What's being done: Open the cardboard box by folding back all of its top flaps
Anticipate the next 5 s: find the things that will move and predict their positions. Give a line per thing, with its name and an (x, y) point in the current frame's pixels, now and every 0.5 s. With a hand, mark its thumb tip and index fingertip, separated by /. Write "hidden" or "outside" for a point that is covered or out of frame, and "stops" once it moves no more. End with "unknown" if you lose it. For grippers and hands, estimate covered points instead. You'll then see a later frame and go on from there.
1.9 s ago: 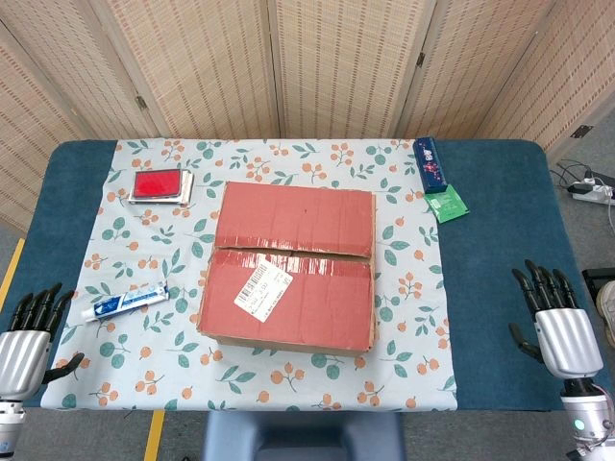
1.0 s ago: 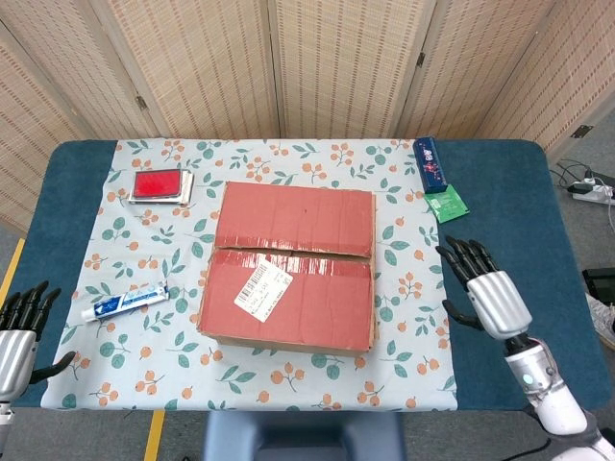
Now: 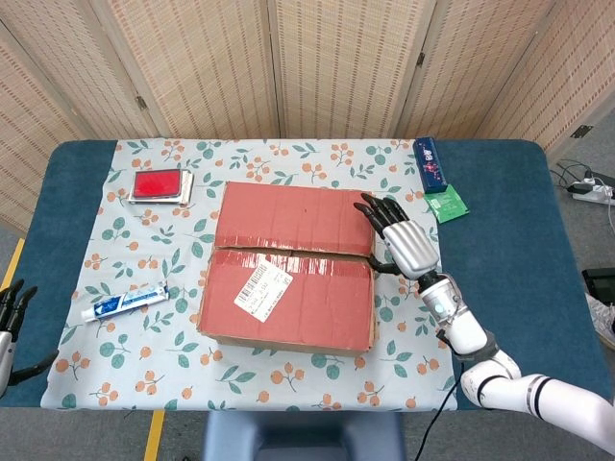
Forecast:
red cardboard box: (291, 268) (291, 268) (291, 264) (292, 253) (291, 264) stops
left robot hand: (58, 352)/(37, 287) (51, 352)/(27, 286) (46, 349)/(21, 282) (41, 342)/(14, 278) (46, 342)/(21, 279) (64, 344)/(41, 278) (70, 343)/(49, 277) stops
right robot hand: (369, 257)/(355, 204) (357, 244)/(344, 181) (355, 186)/(357, 130) (369, 155)/(382, 101) (351, 181)/(357, 126) (357, 253)/(359, 194) (372, 272)/(365, 228) (382, 277)/(370, 234) (382, 269)/(369, 229) (381, 269)/(368, 231) (375, 275)/(358, 237)

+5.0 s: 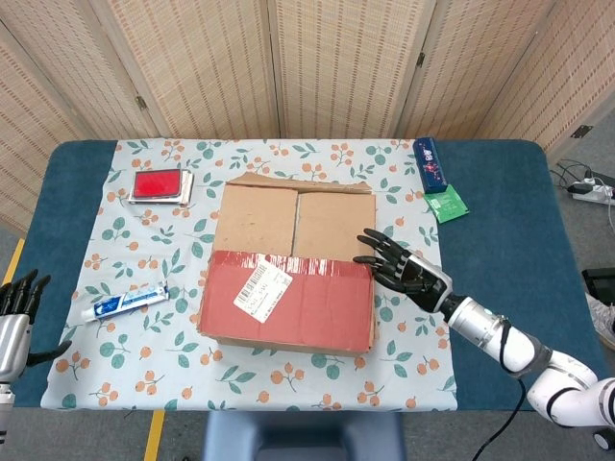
red cardboard box: (291, 265) (291, 266) (289, 267) (287, 269) (286, 270) (282, 291) (286, 284) (285, 291) stops
right robot hand: (375, 275)/(358, 237) (378, 284)/(356, 238) (380, 305)/(351, 249) (377, 327)/(342, 261) (369, 364)/(327, 289) (362, 397)/(315, 317) (359, 392)/(320, 304) (333, 315)/(308, 260) (285, 279)/(280, 258) (268, 287)/(257, 238) (266, 284)/(265, 253)

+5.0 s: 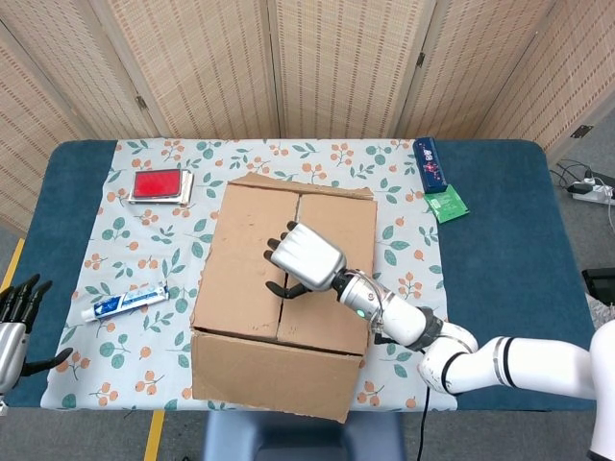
left robot hand: (71, 349)/(52, 281) (69, 348)/(48, 281) (67, 348)/(45, 280) (66, 348)/(44, 280) (70, 348)/(48, 280) (75, 348)/(55, 281) (83, 349)/(68, 282) (88, 351)/(75, 285) (89, 352)/(76, 285) (95, 352)/(85, 287) (126, 345)/(128, 292)
right robot hand: (266, 283)/(265, 254) (265, 281)/(268, 255) (264, 290)/(266, 265) (267, 294)/(268, 270) (276, 291)/(277, 265) (292, 284)/(296, 258) (313, 283)/(319, 255) (347, 295)/(351, 263) (404, 315)/(411, 286) (468, 337)/(474, 302) (508, 346)/(506, 286)

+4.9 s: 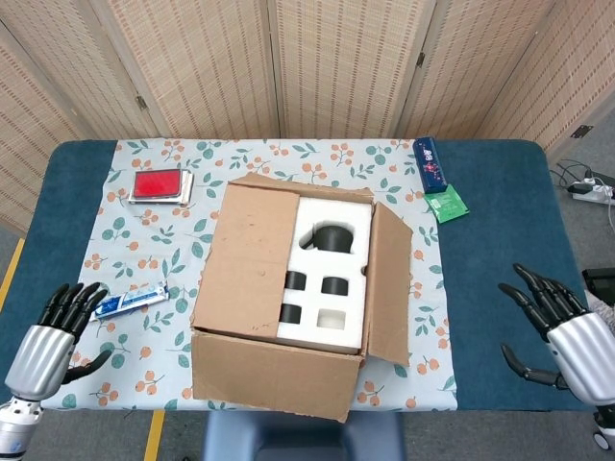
left robot hand: (110, 352)/(106, 291) (172, 329)/(188, 293) (233, 314)/(263, 298) (278, 313)/(306, 299) (283, 303)/(313, 288) (275, 293)/(303, 279) (271, 286)/(297, 270) (272, 289)/(298, 273) (267, 285)/(295, 267) (253, 267)/(279, 247) (222, 240)/(245, 216)
right robot hand: (504, 346)/(500, 285) (522, 348)/(522, 290) (537, 349)/(542, 293) (558, 354)/(566, 299) (572, 360)/(579, 304) (571, 359)/(578, 304) (565, 357)/(577, 299) (563, 356)/(574, 297) (563, 356)/(574, 297) (561, 357)/(570, 298) (552, 358)/(559, 299)

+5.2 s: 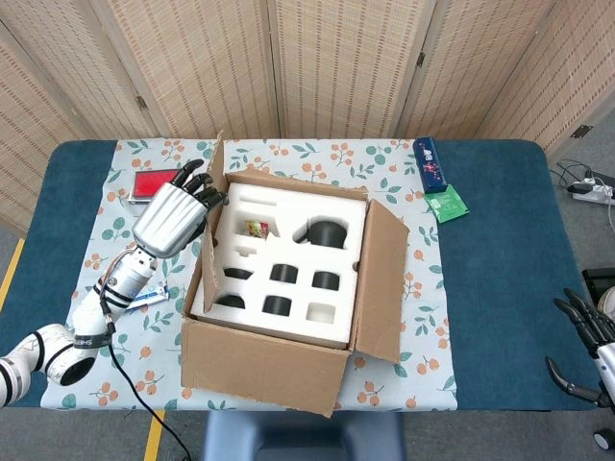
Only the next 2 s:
left robot hand: (207, 230)/(228, 202) (179, 212)/(198, 185) (146, 207)/(164, 179) (107, 213)/(121, 178) (95, 257)/(96, 203)
right robot hand: (548, 358)/(554, 300) (550, 357)/(557, 299) (549, 359)/(557, 300) (549, 356)/(558, 298) (553, 347)/(567, 291)

